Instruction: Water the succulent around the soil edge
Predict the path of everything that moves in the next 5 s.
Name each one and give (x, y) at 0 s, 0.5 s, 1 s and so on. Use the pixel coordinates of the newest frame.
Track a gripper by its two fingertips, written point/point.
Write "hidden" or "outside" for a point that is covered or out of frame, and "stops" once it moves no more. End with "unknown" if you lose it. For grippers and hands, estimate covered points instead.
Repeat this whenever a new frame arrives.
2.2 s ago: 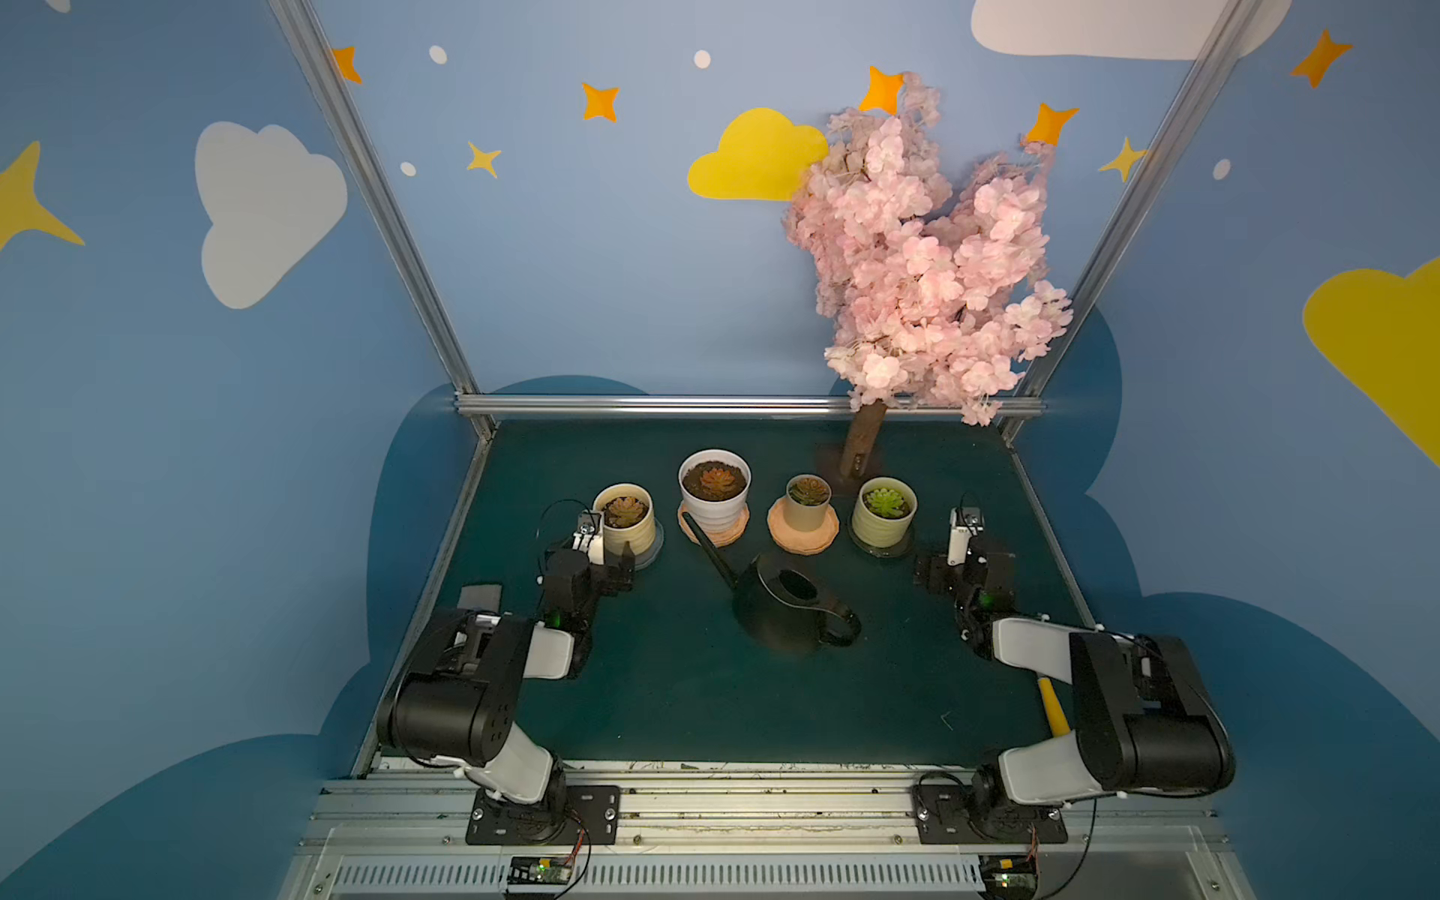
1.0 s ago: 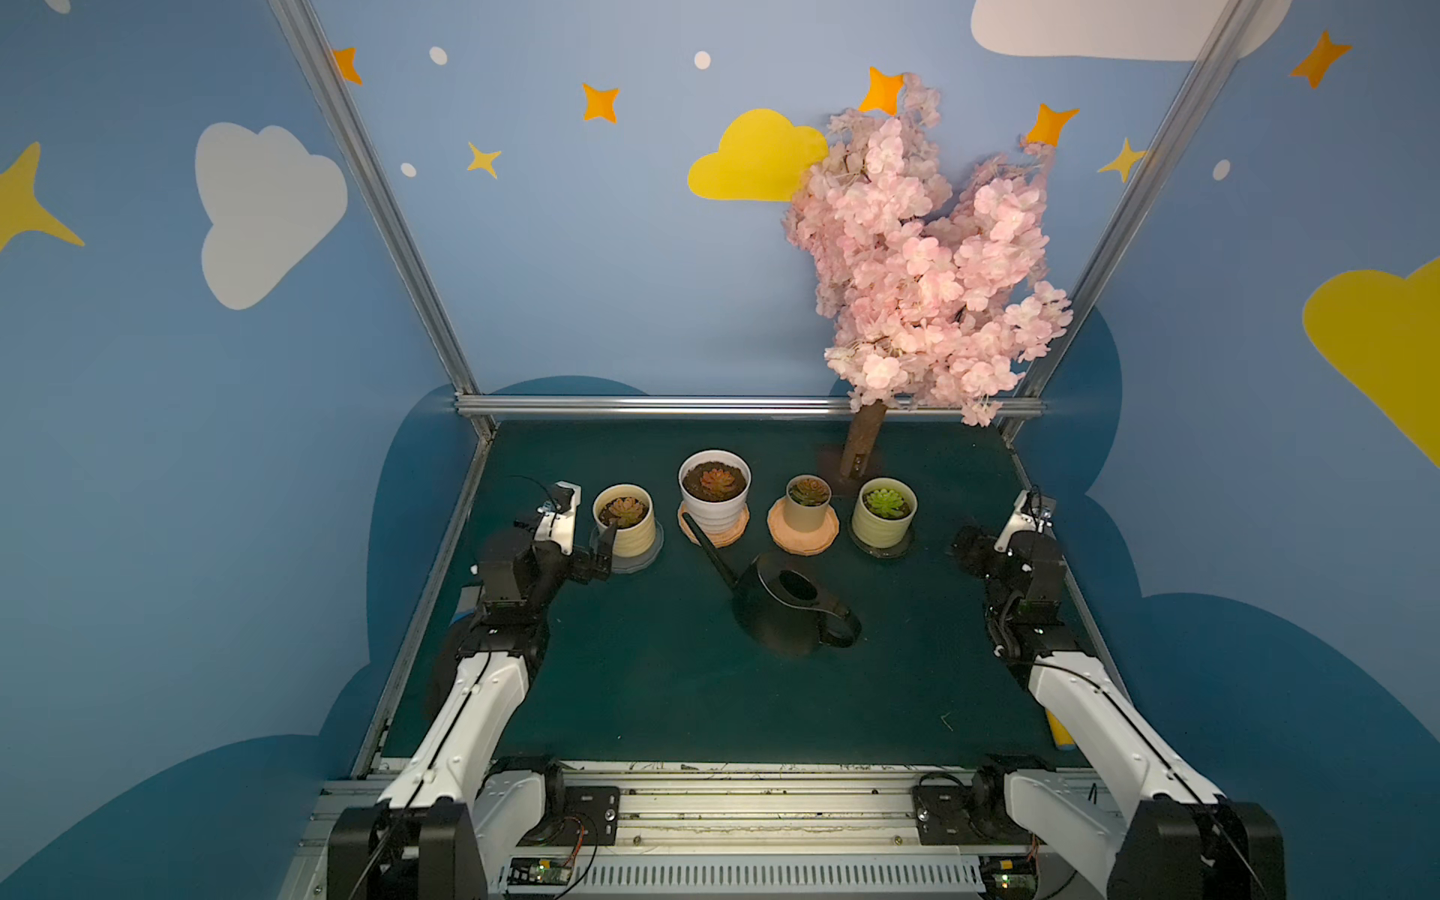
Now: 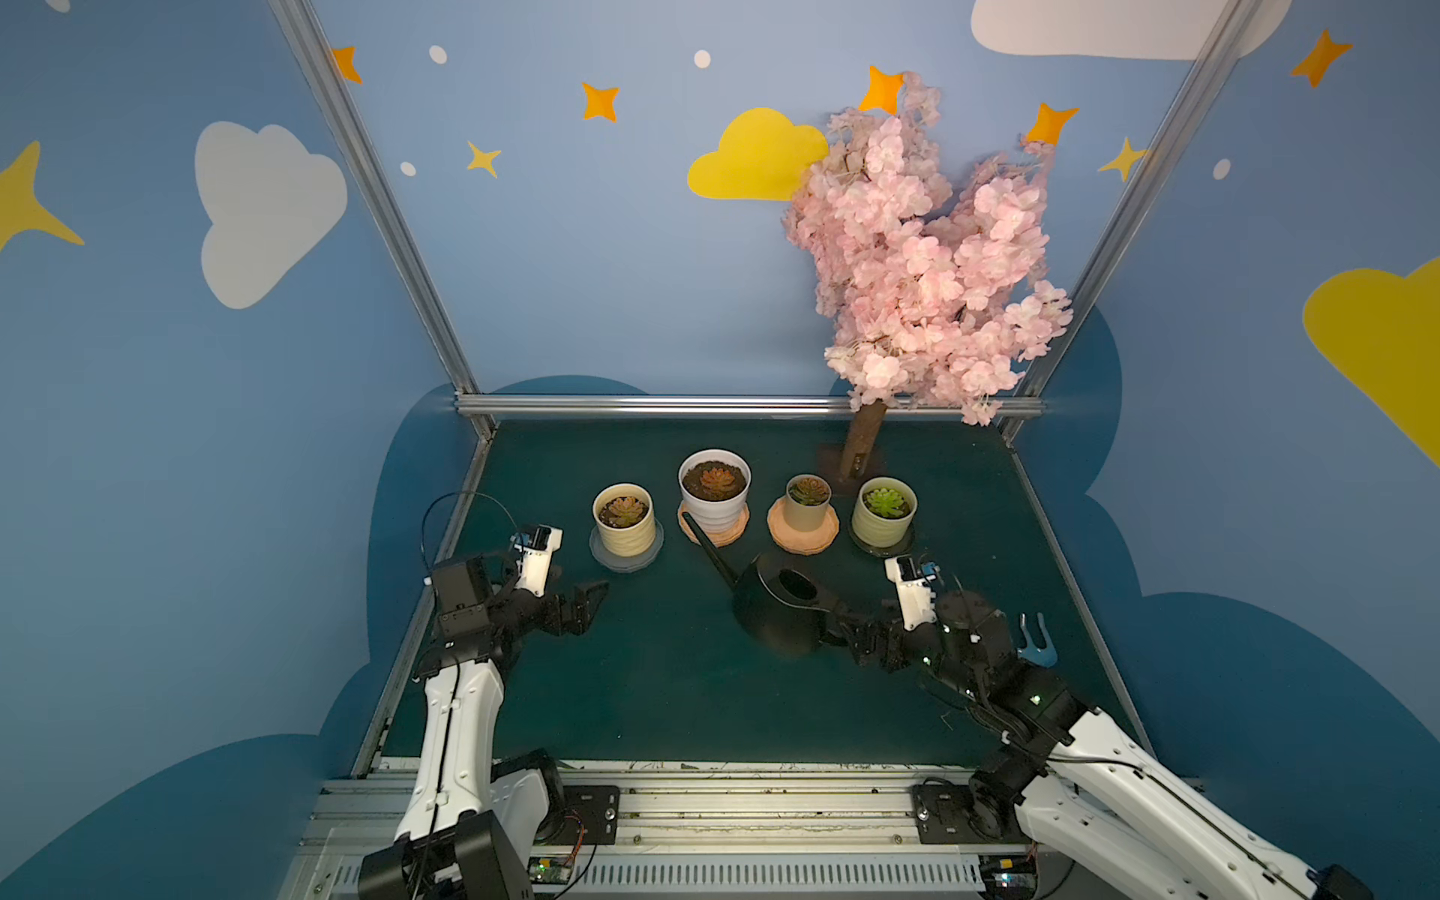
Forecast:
right gripper: (824, 632)/(835, 607) (821, 640)/(839, 617) (816, 636)/(832, 618) (807, 634)/(821, 620) (801, 639)/(813, 626) (796, 647)/(807, 635) (793, 649)/(804, 638) (790, 648)/(801, 637) (790, 640)/(801, 629) (788, 636)/(800, 625) (783, 631)/(794, 620)

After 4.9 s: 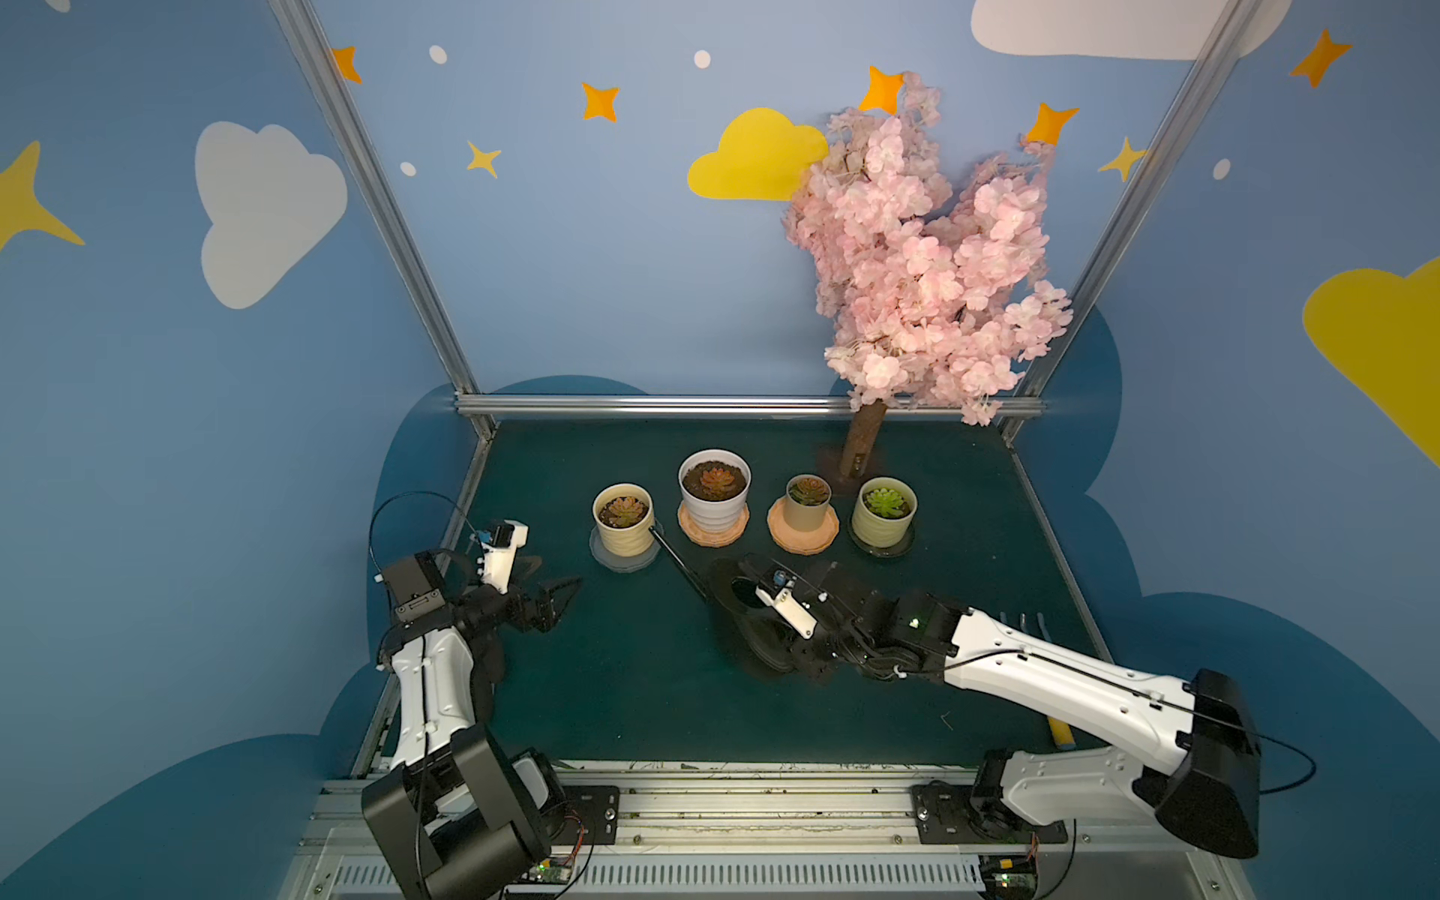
right gripper: (783, 632)/(794, 621) (781, 628)/(792, 616) (779, 623)/(790, 612) (776, 615)/(787, 604) (775, 607)/(786, 596) (776, 603)/(788, 592) (778, 601)/(790, 589) (772, 592)/(783, 580) stops

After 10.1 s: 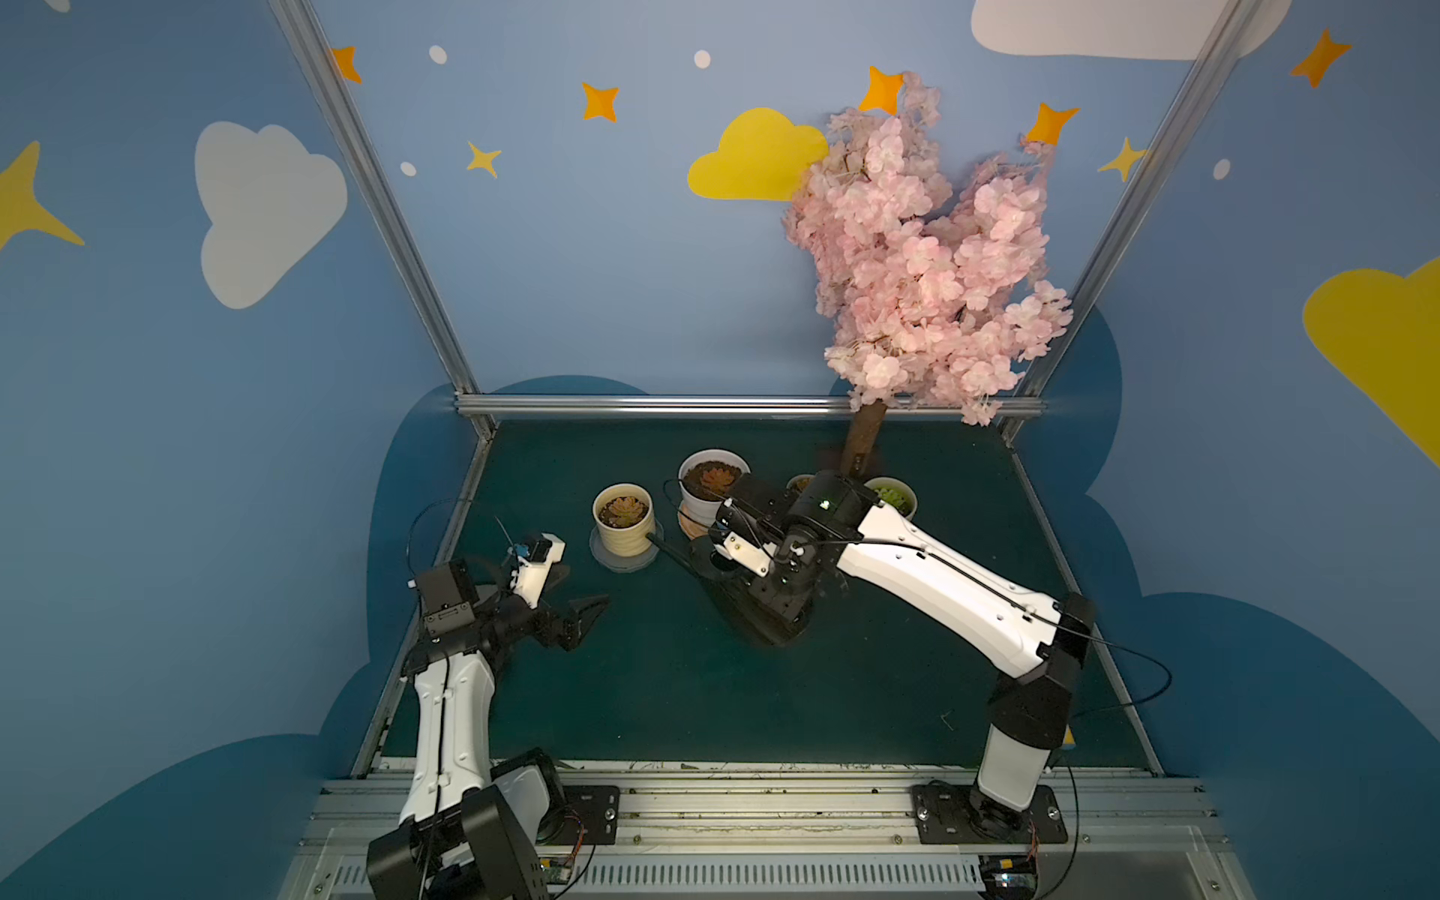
dark green watering can: (752, 585) (751, 584) (750, 583) (749, 583) (749, 584) (748, 585) (745, 585) (756, 576) (794, 562) (821, 584) (824, 597)
left gripper: (610, 598)/(596, 617) (610, 598)/(596, 617) (610, 598)/(596, 617) (610, 598)/(596, 617) (610, 598)/(596, 617) (610, 598)/(597, 617) (610, 598)/(598, 617) (622, 596)/(609, 614) (648, 594)/(632, 611) stops
right gripper: (765, 587)/(776, 576) (764, 587)/(776, 575) (763, 586)/(775, 574) (763, 585)/(774, 574) (763, 586)/(774, 575) (765, 589)/(776, 578) (773, 601)/(784, 589) (793, 605)/(805, 594) (830, 604)/(844, 592) (852, 619)/(865, 607) (853, 625)/(867, 614)

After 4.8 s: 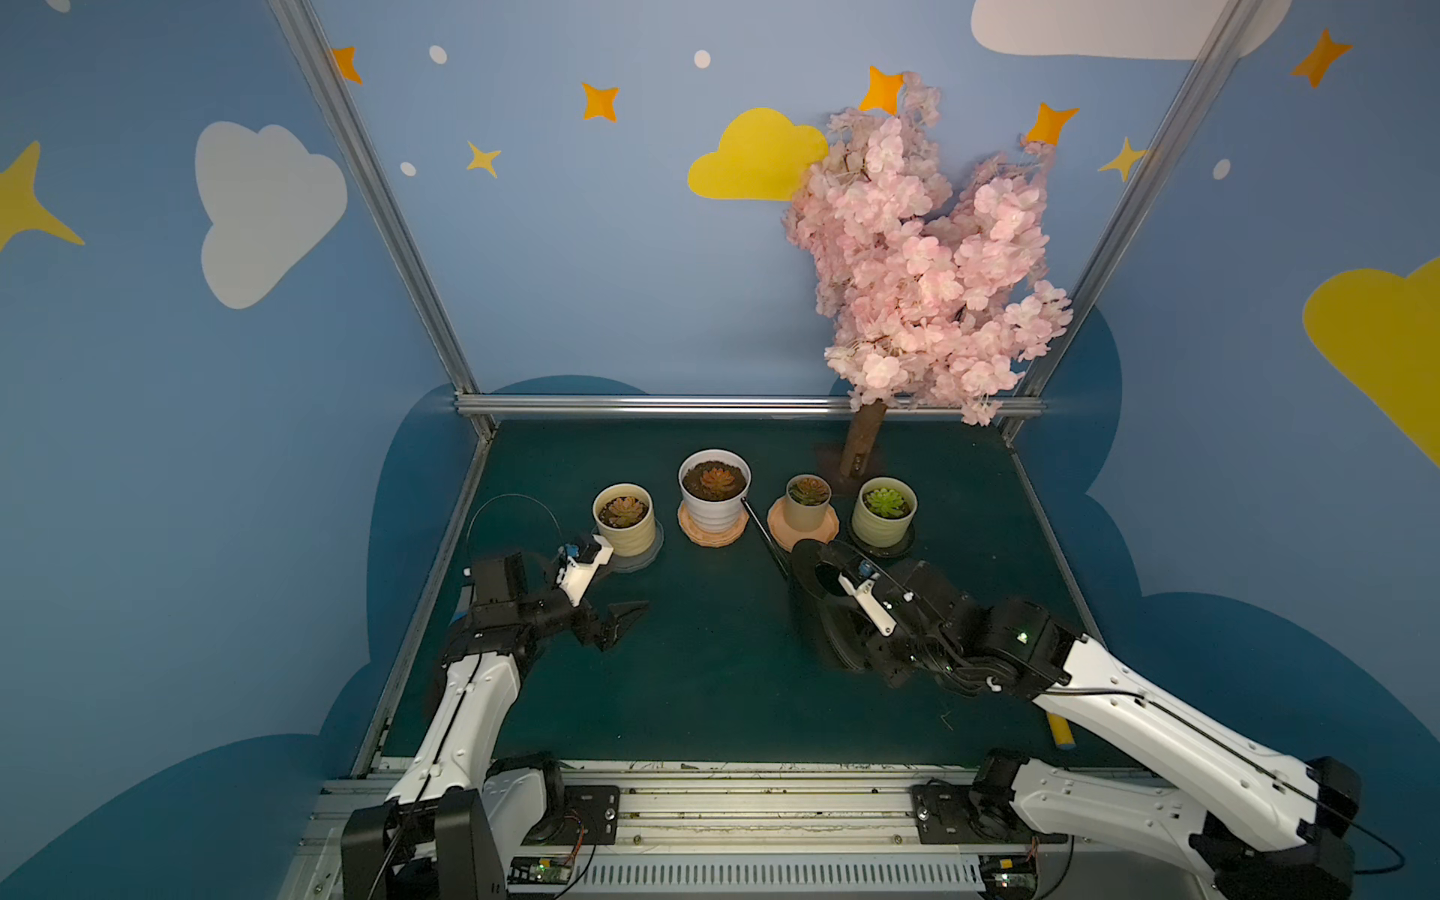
right gripper: (855, 628)/(868, 617) (850, 621)/(864, 610) (850, 612)/(864, 601) (845, 604)/(859, 593) (842, 599)/(855, 587) (839, 590)/(853, 578) (837, 583)/(850, 572) stops

